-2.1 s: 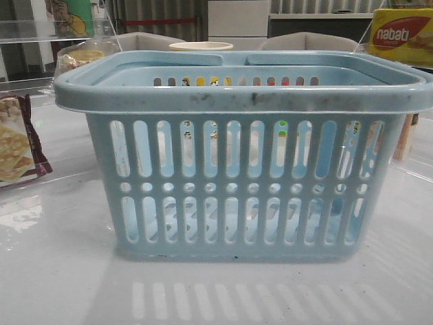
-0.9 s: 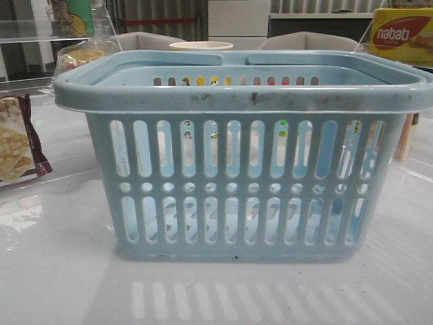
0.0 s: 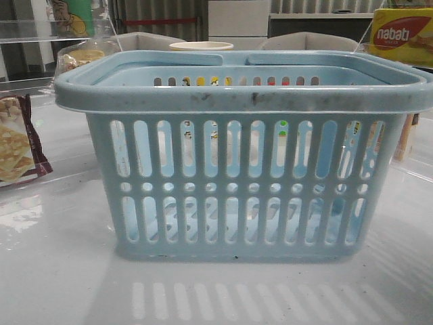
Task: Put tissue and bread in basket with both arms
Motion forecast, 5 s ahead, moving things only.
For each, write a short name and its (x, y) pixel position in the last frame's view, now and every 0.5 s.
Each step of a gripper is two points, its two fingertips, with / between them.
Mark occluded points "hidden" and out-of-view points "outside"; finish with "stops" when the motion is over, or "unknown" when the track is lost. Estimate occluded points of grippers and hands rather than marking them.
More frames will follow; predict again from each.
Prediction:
black tissue pack: hidden hidden hidden hidden hidden hidden hidden (429, 11) (336, 5) (297, 98) (307, 169)

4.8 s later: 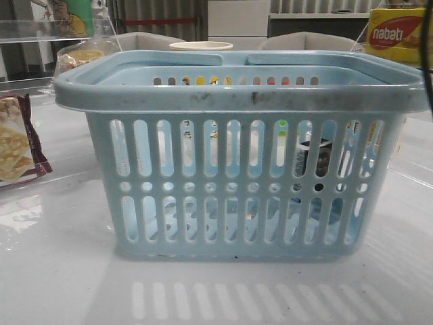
black tissue pack: (313, 171) (299, 166) stops
bread in clear wrapper: (85, 64) (85, 64) (85, 64) (85, 64) (83, 56) hidden (215, 27) (215, 129) (215, 191) stops
robot's left gripper: outside outside (0, 4)/(48, 6) (52, 56)/(88, 55) (74, 61)/(83, 61) outside outside outside outside outside outside

